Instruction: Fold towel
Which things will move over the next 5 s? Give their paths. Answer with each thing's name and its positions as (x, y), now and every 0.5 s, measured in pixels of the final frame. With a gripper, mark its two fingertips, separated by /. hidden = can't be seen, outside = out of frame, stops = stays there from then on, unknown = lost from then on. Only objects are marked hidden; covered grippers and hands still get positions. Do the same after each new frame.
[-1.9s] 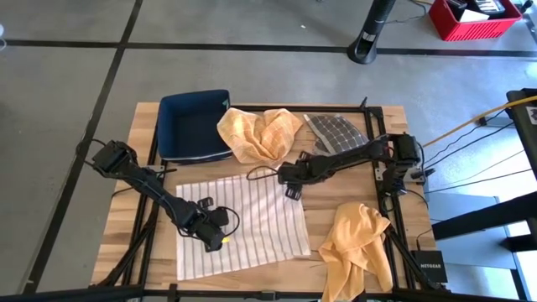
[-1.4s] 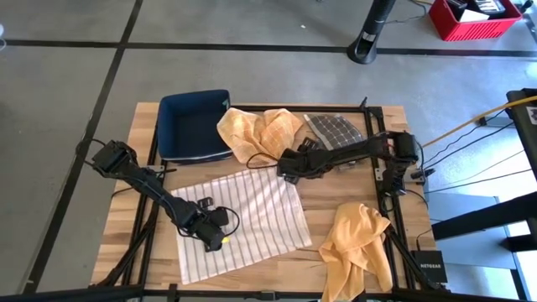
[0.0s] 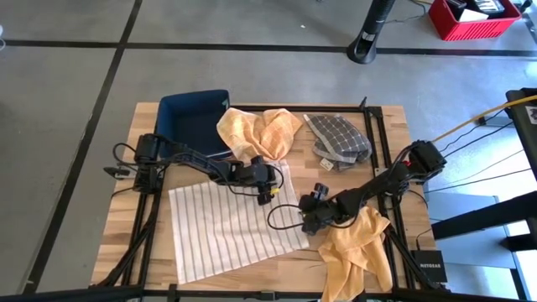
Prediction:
white striped towel: (236, 221) (236, 221) (236, 221) (236, 221) (236, 221) (236, 221) (237, 220) (238, 217) (244, 216) (251, 215) (250, 212)
robot's left gripper: (276, 179)/(277, 184) (279, 174)/(280, 179) (282, 170)/(283, 174) (280, 165)/(281, 169) (281, 171)/(282, 175) (281, 173)/(282, 176) (281, 167)/(281, 167) (280, 161)/(280, 161) (278, 157)/(280, 164) (242, 190)/(243, 198) (219, 191)/(222, 198)

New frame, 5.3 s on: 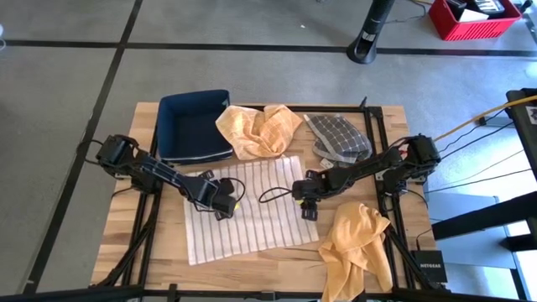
robot's left gripper: (219, 192)/(222, 199) (244, 176)/(247, 183) (255, 164)/(258, 171) (252, 161)/(255, 167) (251, 189)/(252, 196) (214, 213)/(215, 221) (211, 222)/(212, 230) (211, 209)/(213, 217) (208, 206)/(209, 218) stops
robot's right gripper: (303, 207)/(304, 196) (284, 175)/(290, 167) (290, 185)/(296, 177) (293, 194)/(298, 186) (294, 202)/(298, 193) (301, 225)/(300, 214) (301, 226)/(300, 214) (302, 211)/(302, 200) stops

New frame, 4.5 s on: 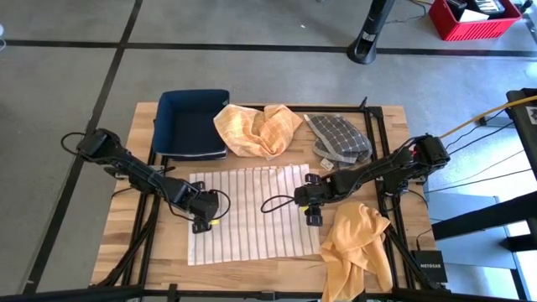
robot's left gripper: (208, 207)/(209, 218) (208, 207)/(209, 218) (208, 209)/(208, 217) (204, 211)/(205, 215) (201, 210)/(202, 220) (198, 209)/(200, 218) (197, 212)/(197, 215) (197, 213)/(197, 214) (197, 212)/(197, 214) (197, 213)/(197, 213) (198, 209)/(198, 209)
robot's right gripper: (302, 210)/(302, 199) (301, 211)/(300, 199) (304, 210)/(303, 199) (306, 208)/(305, 201) (306, 208)/(305, 201) (306, 208)/(305, 202) (305, 208)/(305, 201) (308, 209)/(306, 196) (306, 209)/(305, 197) (309, 201)/(309, 200) (309, 196)/(309, 196)

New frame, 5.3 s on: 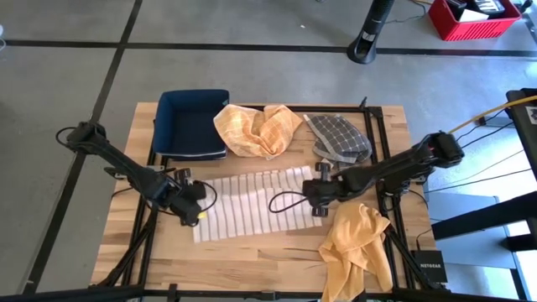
white striped towel: (254, 204) (254, 188) (254, 172) (255, 192) (256, 206) (256, 209) stops
robot's left gripper: (199, 197)/(199, 197) (191, 178)/(191, 178) (194, 166)/(194, 166) (198, 207)/(198, 207) (194, 229)/(193, 233) (209, 205)/(210, 213) (198, 184)/(202, 190) (208, 187)/(211, 194) (210, 193)/(212, 200) (213, 197)/(214, 203) (213, 191)/(214, 198)
robot's right gripper: (308, 188)/(308, 188) (308, 175)/(308, 175) (306, 159)/(306, 159) (313, 201)/(313, 201) (318, 231)/(317, 225) (306, 210)/(306, 200) (312, 203)/(314, 195) (309, 204)/(310, 195) (287, 197)/(289, 188) stops

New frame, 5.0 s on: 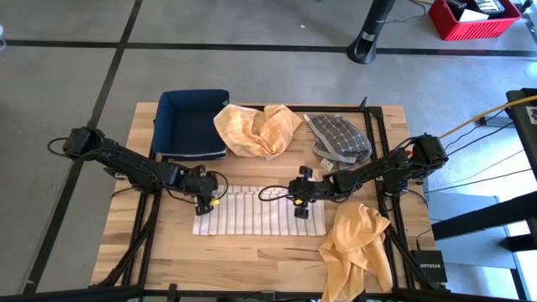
white striped towel: (259, 211) (259, 211) (259, 212) (260, 212) (258, 203) (255, 196) (254, 196) (254, 198) (253, 200) (251, 203) (250, 204)
robot's left gripper: (213, 191)/(214, 198) (214, 200)/(214, 206) (213, 201)/(213, 203) (216, 201)/(216, 201) (216, 180)/(216, 180) (217, 163)/(217, 163) (216, 163)/(216, 164) (211, 178)/(214, 186) (198, 195)/(201, 201) (206, 210)/(208, 217) (250, 196)/(250, 205)
robot's right gripper: (286, 197)/(288, 188) (286, 197)/(288, 188) (286, 197)/(288, 188) (286, 197)/(288, 188) (287, 197)/(288, 188) (287, 197)/(289, 188) (287, 197)/(289, 188) (290, 199)/(292, 190) (293, 209)/(294, 200) (311, 207)/(313, 198) (307, 213)/(311, 203)

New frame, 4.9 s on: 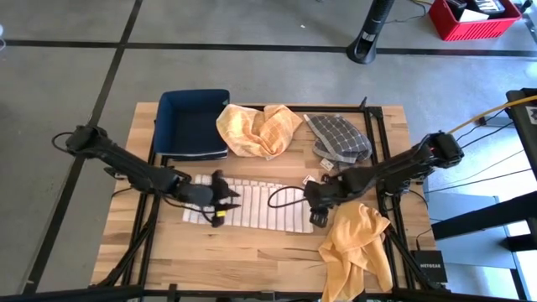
robot's left gripper: (241, 197)/(241, 206) (258, 199)/(258, 208) (265, 203)/(264, 211) (272, 204)/(271, 212) (271, 204)/(270, 212) (271, 204)/(270, 212) (271, 202)/(269, 210) (248, 204)/(247, 212) (260, 205)/(260, 213) (230, 203)/(230, 211) (242, 204)/(242, 212)
robot's right gripper: (310, 211)/(313, 202) (310, 215)/(318, 207) (303, 213)/(311, 209) (300, 211)/(309, 209) (299, 208)/(305, 207) (287, 203)/(288, 203) (279, 196)/(280, 195) (279, 196)/(279, 195) (261, 192)/(262, 191) (262, 193)/(263, 193) (246, 196)/(247, 196)

